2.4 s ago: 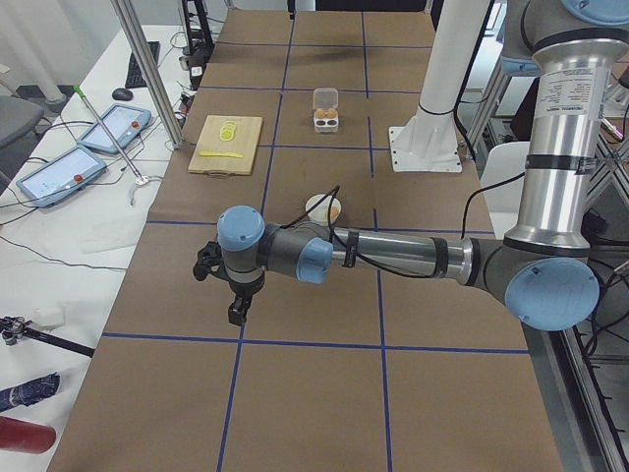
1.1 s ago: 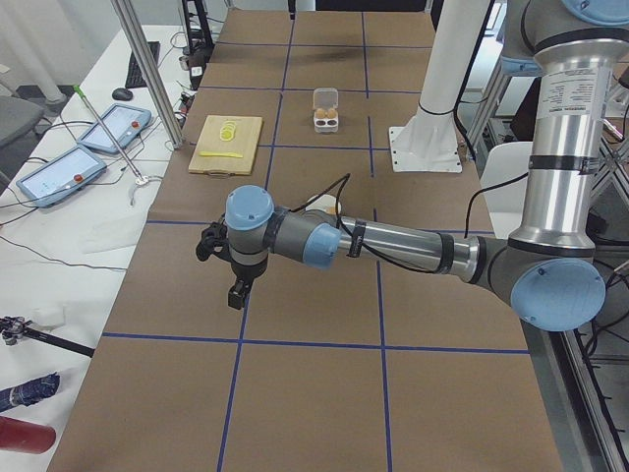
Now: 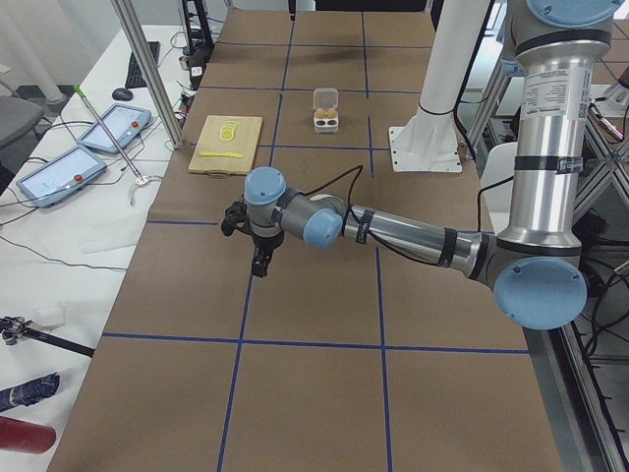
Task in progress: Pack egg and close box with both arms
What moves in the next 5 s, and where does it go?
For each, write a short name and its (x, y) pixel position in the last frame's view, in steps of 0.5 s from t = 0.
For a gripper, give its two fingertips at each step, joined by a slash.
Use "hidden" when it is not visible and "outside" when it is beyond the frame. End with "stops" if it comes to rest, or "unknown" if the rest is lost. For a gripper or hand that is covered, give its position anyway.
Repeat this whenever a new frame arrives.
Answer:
robot's left gripper: (263, 275)/(276, 248) (294, 229)/(292, 206) (317, 211)/(305, 194) (328, 209)/(316, 198) (333, 214)/(322, 206) (332, 214)/(322, 207) (332, 215)/(323, 208) (333, 216)/(324, 210) (335, 216)/(326, 210) stops

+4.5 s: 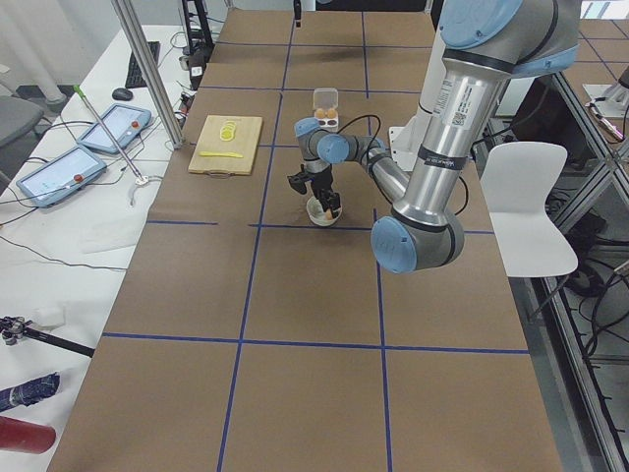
brown egg: (329, 213) (331, 212) (329, 203) (319, 171) (308, 140) (314, 128) (320, 120) (322, 118) (323, 116) (326, 116) (329, 117)
robot's left gripper: (336, 218)/(328, 212) (336, 218)/(329, 213) (338, 213)/(330, 208) (331, 191)/(325, 186) (313, 149)/(309, 141) (314, 123)/(314, 113) (324, 121)/(325, 110) (324, 120)/(326, 109) (324, 118)/(325, 108) (327, 119)/(329, 108) (330, 119)/(331, 109)

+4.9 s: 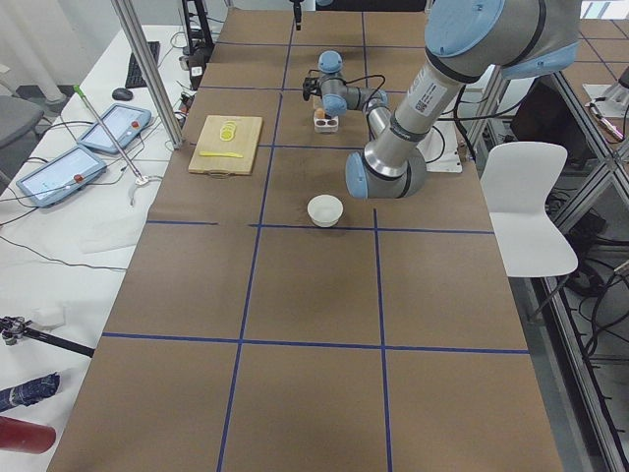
robot's left gripper: (330, 119)/(331, 109) (330, 120)/(331, 109) (329, 122)/(331, 106) (321, 129)/(323, 113) (293, 150)/(298, 134) (265, 176)/(276, 160) (255, 185)/(268, 170) (244, 195)/(258, 181) (220, 241)/(239, 225) (197, 293)/(221, 273) (201, 335)/(227, 306)
robot's right gripper: (299, 30)/(298, 23) (299, 30)/(298, 23) (299, 30)/(298, 23) (298, 32)/(299, 26) (301, 45)/(303, 39) (309, 74)/(309, 73) (318, 100)/(318, 100) (322, 100)/(322, 100) (302, 71)/(305, 67) (296, 34)/(296, 25) (297, 13)/(297, 4)

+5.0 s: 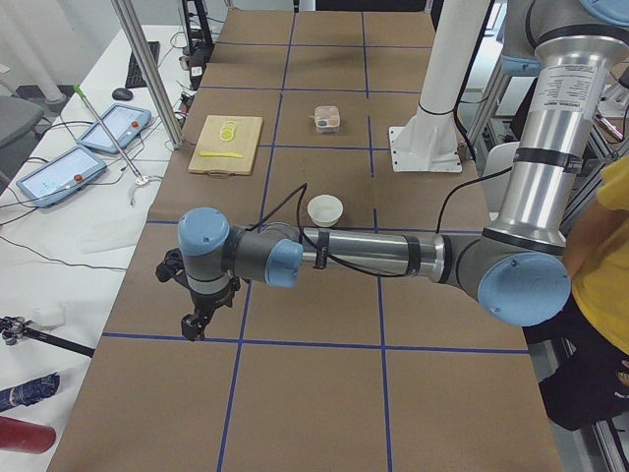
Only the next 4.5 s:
robot's left gripper: (203, 338)/(229, 308) (231, 357)/(250, 323) (256, 354)/(266, 318) (256, 354)/(267, 318) (251, 357)/(261, 322) (260, 349)/(268, 314) (260, 345)/(268, 310) (258, 343)/(267, 309) (253, 341)/(264, 307) (251, 339)/(262, 305)

